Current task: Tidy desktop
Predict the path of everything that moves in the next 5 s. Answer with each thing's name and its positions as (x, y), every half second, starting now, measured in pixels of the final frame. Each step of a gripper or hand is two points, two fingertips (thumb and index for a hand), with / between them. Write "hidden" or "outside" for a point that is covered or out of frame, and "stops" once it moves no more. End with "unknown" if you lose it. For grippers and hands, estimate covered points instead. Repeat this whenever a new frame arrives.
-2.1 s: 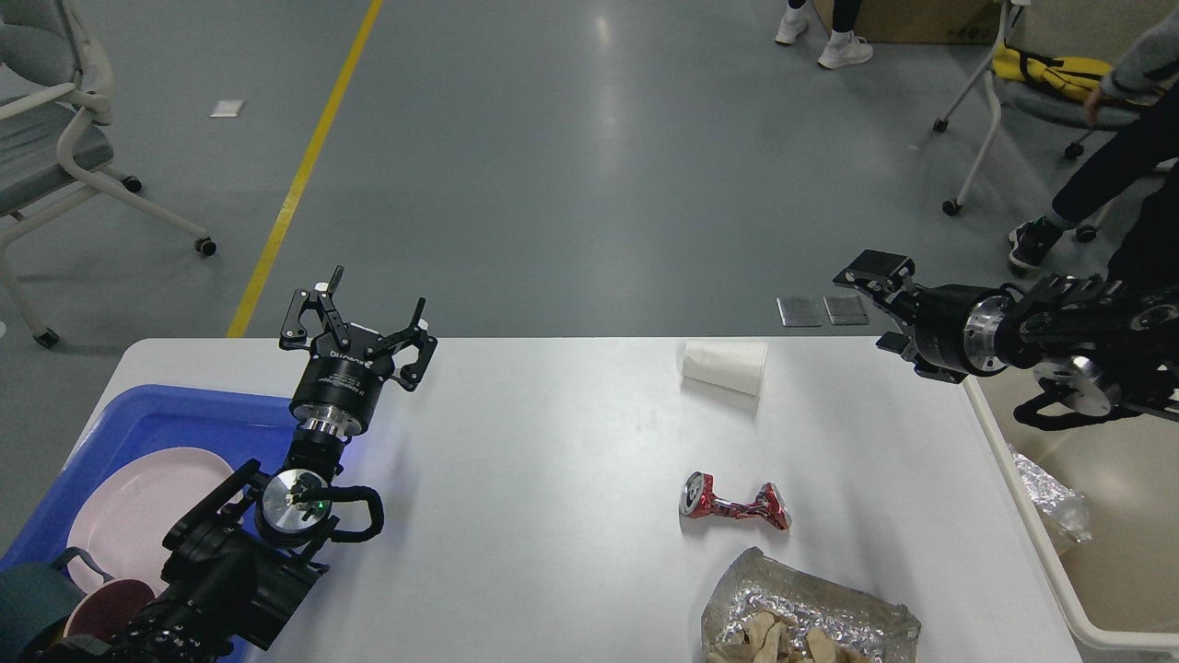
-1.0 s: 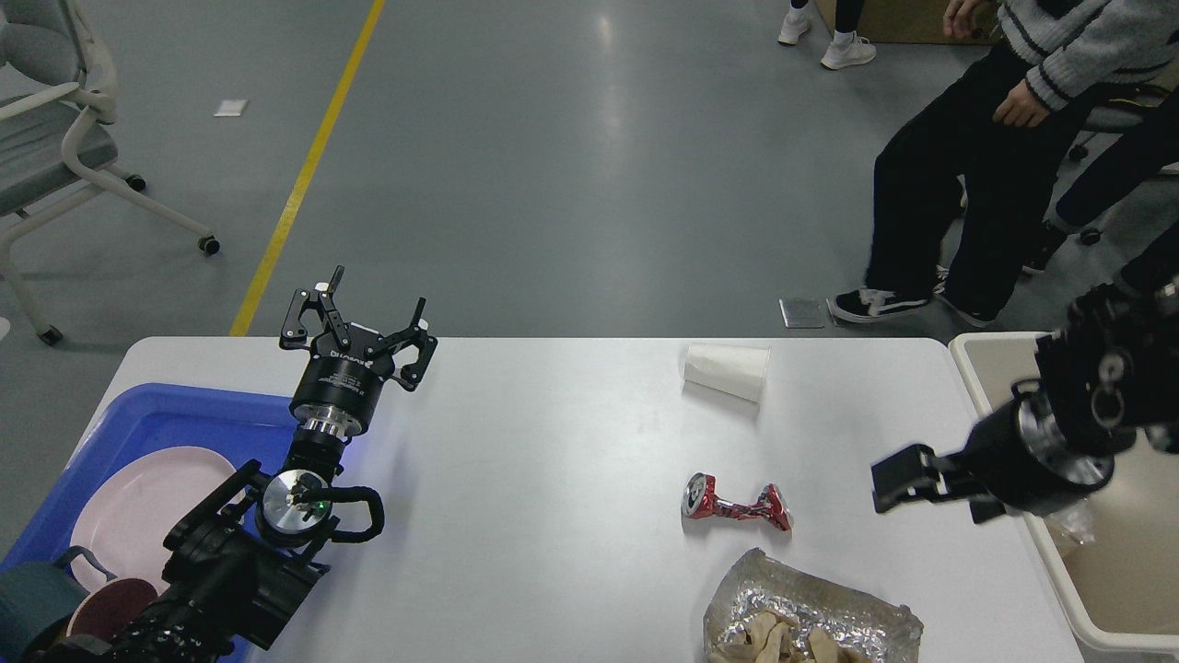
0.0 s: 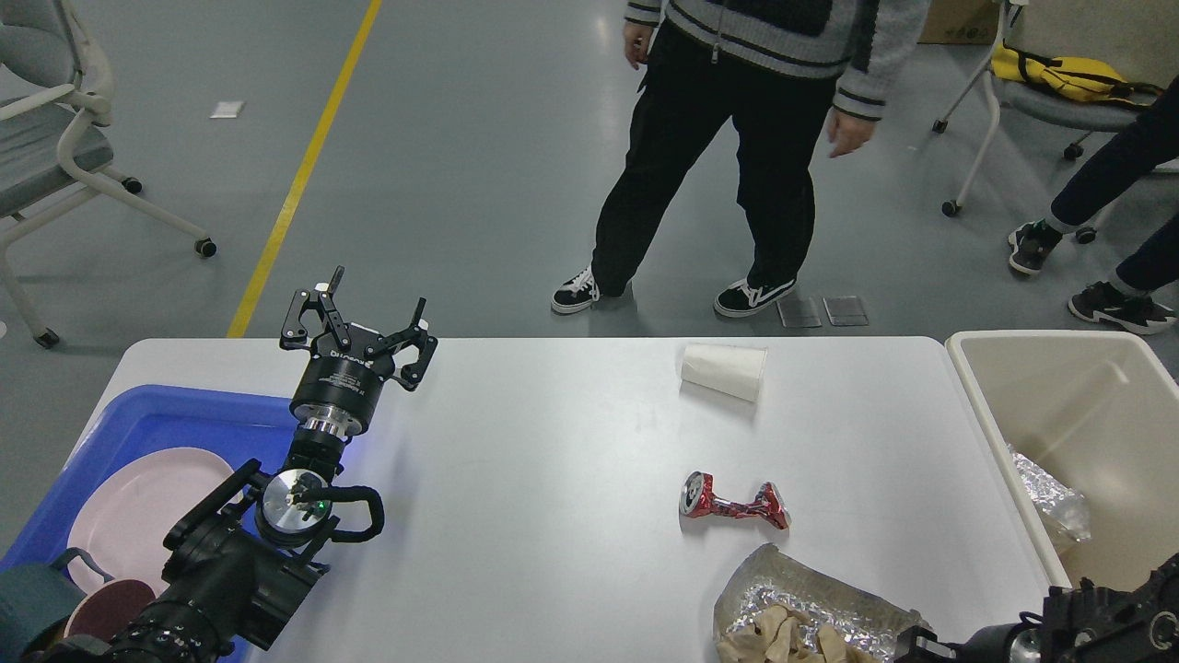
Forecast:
aluminium foil tray: (816, 617) (844, 599) (831, 512) (909, 435) (1058, 412) (1115, 462) (1125, 497) (1120, 527) (1118, 540) stops
crumpled brown paper: (794, 643) (818, 622) (813, 531) (889, 450) (1039, 429) (1076, 489) hidden hidden hidden hidden hidden
hand on the left: (645, 59)/(634, 66) (555, 81)/(549, 92) (514, 80)/(510, 93) (501, 71)/(500, 82) (465, 82)/(466, 92) (416, 140)/(416, 154) outside outside outside outside outside
hand on the right: (831, 140)/(833, 157) (787, 87)/(791, 99) (708, 87)/(710, 100) (652, 120)/(654, 133) (577, 169)/(580, 183) (605, 181)/(601, 197) outside outside outside outside outside
robot's right gripper: outside (917, 644)/(917, 644) (925, 567)/(925, 567) (902, 376)/(902, 376) outside outside outside (1010, 284)/(1085, 314) (768, 425)/(850, 438) (785, 393)/(856, 420) (774, 361)/(815, 410)

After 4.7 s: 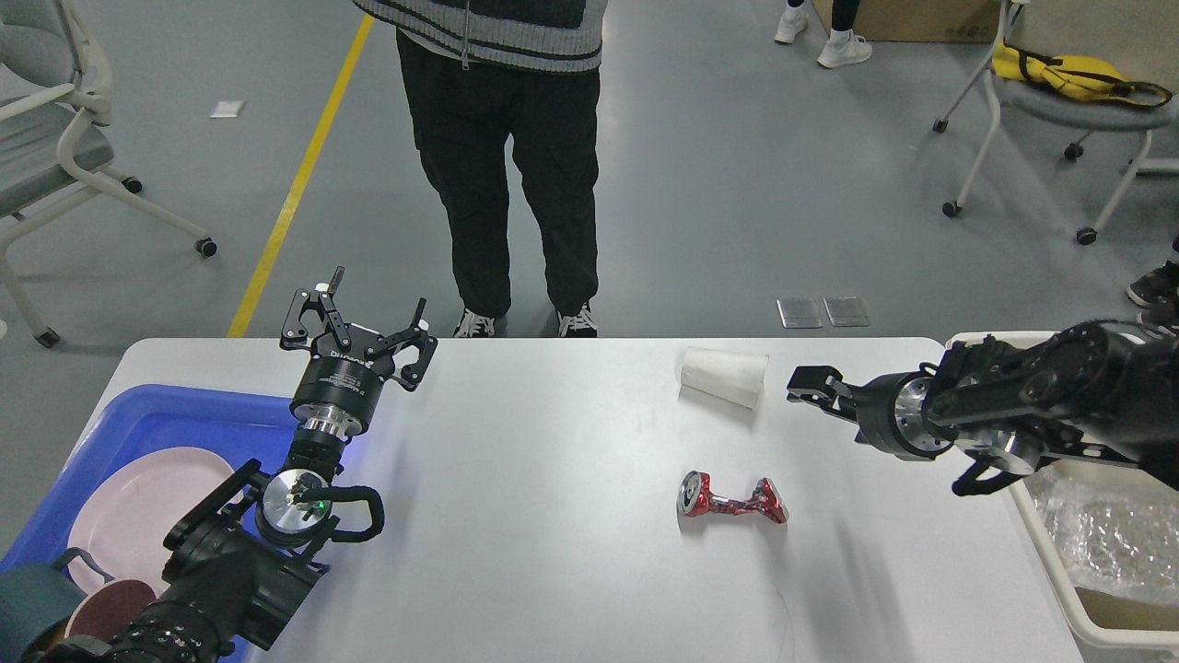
white paper cup: (724, 378) (724, 378) (724, 376) (724, 374) (724, 374) (723, 374) (711, 372) (729, 370) (779, 377) (821, 390) (1020, 436)
robot's right gripper: (789, 386)/(847, 427) (768, 339)/(809, 374) (741, 355)/(782, 379) (728, 354)/(766, 372) (731, 365)/(770, 380) (732, 374)/(765, 388) (736, 382)/(736, 382) (737, 388)/(737, 388) (861, 326)/(861, 326) (833, 371)/(833, 371) (1137, 387)/(1137, 387)

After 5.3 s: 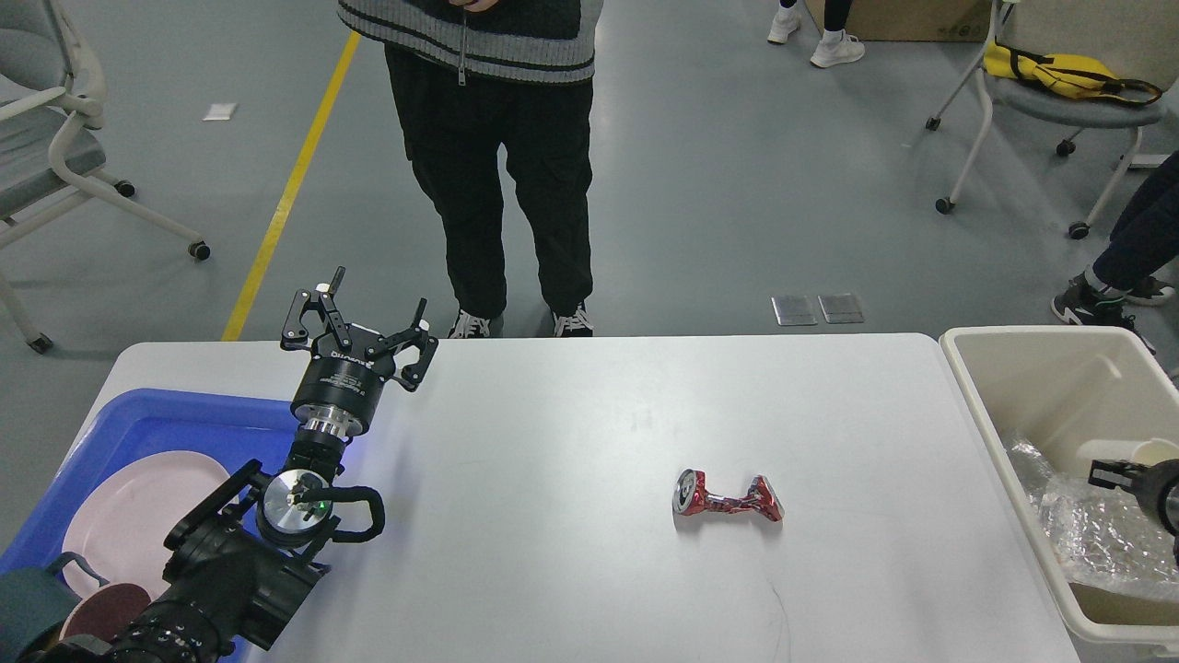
crushed red can: (733, 501) (733, 501) (733, 501) (733, 501) (733, 501) (733, 501) (733, 501) (731, 504) (764, 487) (810, 463) (995, 427)
robot's right gripper: (1139, 459)/(1139, 459) (1029, 460)/(1108, 478) (990, 261)/(1059, 285) (774, 382)/(857, 383) (761, 452)/(835, 486) (750, 449)/(790, 512) (736, 474)/(758, 519) (742, 495)/(742, 495) (774, 474)/(774, 474) (801, 426)/(801, 426) (1066, 391)/(1066, 391)

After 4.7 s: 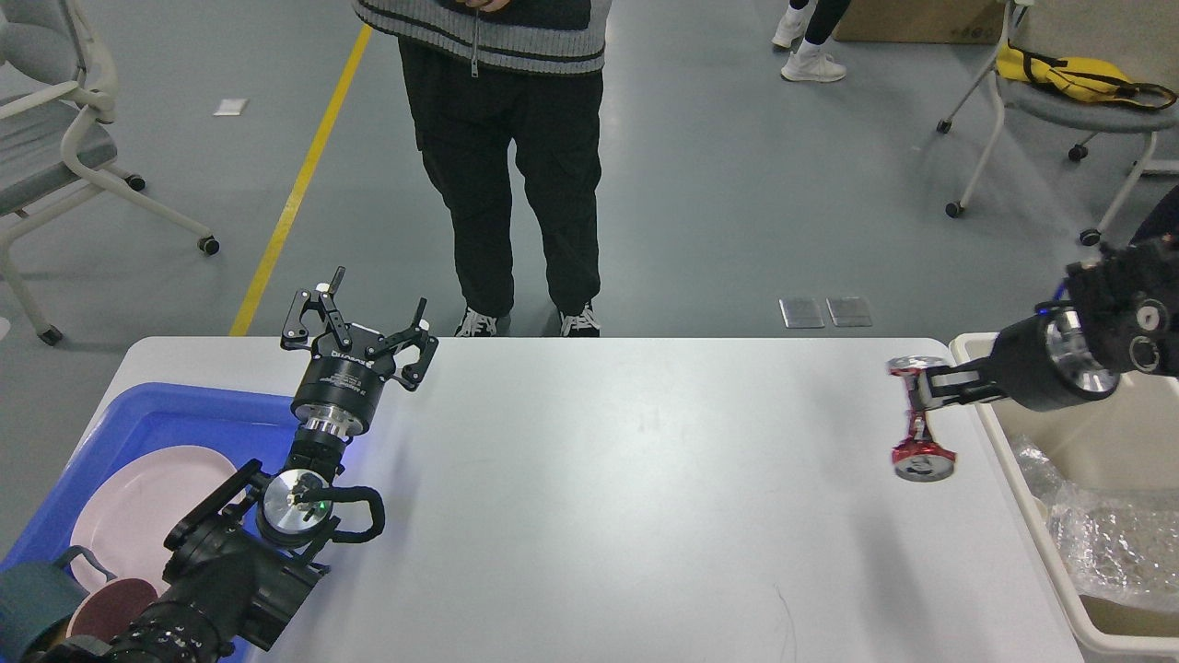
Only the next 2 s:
crushed red can: (919, 420) (1060, 433) (998, 416) hidden hidden
hand on the left: (488, 2)/(481, 9) (479, 4)/(472, 11) (497, 5)/(492, 18) (499, 72)/(491, 82) (532, 123)/(523, 134)
hand on the right: (486, 2)/(477, 9) (475, 4)/(466, 11) (490, 5)/(479, 15) (616, 73)/(608, 85) (708, 122)/(699, 137)
robot's right gripper: (856, 417)/(856, 417) (1044, 411)/(1122, 426) (1030, 414)/(1107, 434) (1018, 333)/(1083, 368) (984, 201)/(947, 262)

